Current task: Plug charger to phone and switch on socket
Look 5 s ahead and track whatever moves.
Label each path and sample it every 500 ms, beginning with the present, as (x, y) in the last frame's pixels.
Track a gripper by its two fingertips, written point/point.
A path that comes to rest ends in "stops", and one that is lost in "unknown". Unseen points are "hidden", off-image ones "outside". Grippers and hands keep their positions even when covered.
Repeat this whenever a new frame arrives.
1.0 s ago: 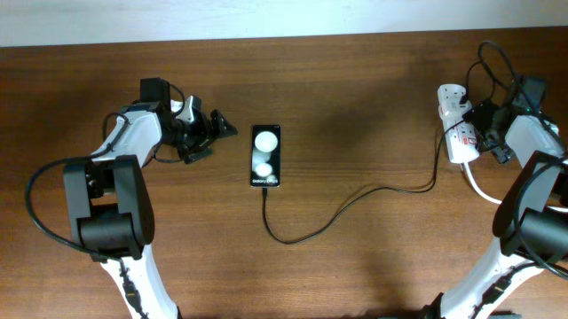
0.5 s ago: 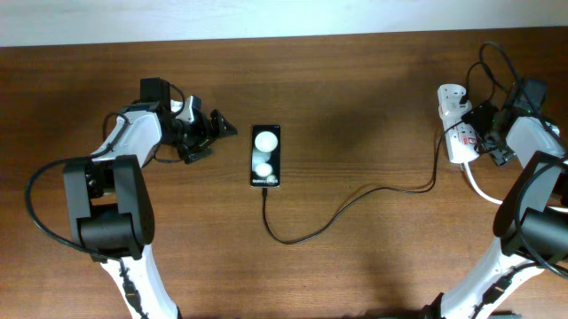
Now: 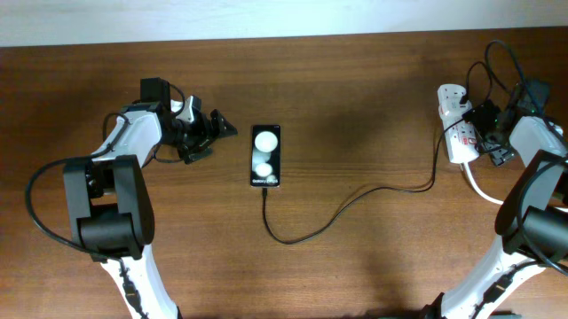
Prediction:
robot's left gripper: (212, 151)/(236, 132) (212, 151)/(236, 132) (212, 151)/(236, 132) (212, 151)/(236, 132) (212, 151)/(236, 132) (212, 151)/(236, 132) (210, 151)/(234, 132) (197, 131)/(223, 113) (196, 132)/(232, 126) (224, 165)/(259, 183) (194, 208)/(233, 221)
robot's right gripper: (467, 120)/(489, 151) (468, 122)/(490, 153) (467, 123)/(493, 151) (460, 144)/(491, 171) stops

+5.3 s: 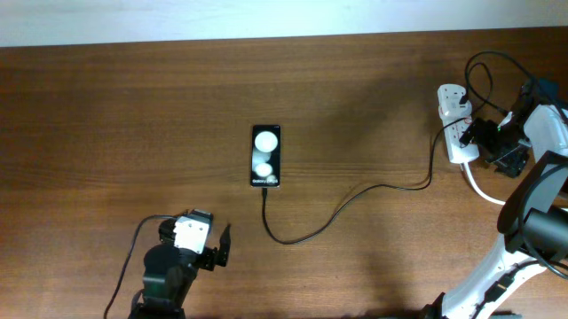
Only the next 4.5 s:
robot's left gripper: (188, 213)/(228, 225) (169, 198)/(216, 207) stops
robot's right gripper: (462, 146)/(495, 169) (462, 146)/(495, 169) (462, 146)/(495, 169) (462, 145)/(496, 168) (543, 86)/outside (414, 160)/(458, 173) (383, 183)/(422, 187) (382, 203)/(421, 204) (384, 203)/(425, 200) (392, 194)/(436, 189)

